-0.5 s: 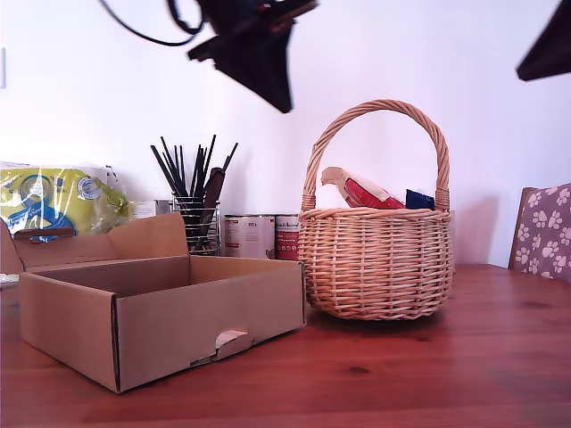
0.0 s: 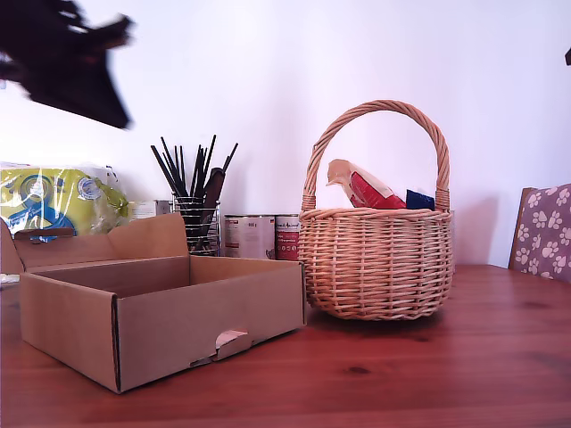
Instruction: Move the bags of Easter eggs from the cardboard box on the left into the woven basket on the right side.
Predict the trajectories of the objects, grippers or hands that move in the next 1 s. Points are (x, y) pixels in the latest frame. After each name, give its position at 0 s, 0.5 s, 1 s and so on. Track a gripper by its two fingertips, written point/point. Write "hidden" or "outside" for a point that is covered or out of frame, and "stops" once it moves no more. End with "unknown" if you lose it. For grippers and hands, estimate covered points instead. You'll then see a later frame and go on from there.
left gripper: (124, 128)/(129, 122) (9, 81)/(13, 72) outside

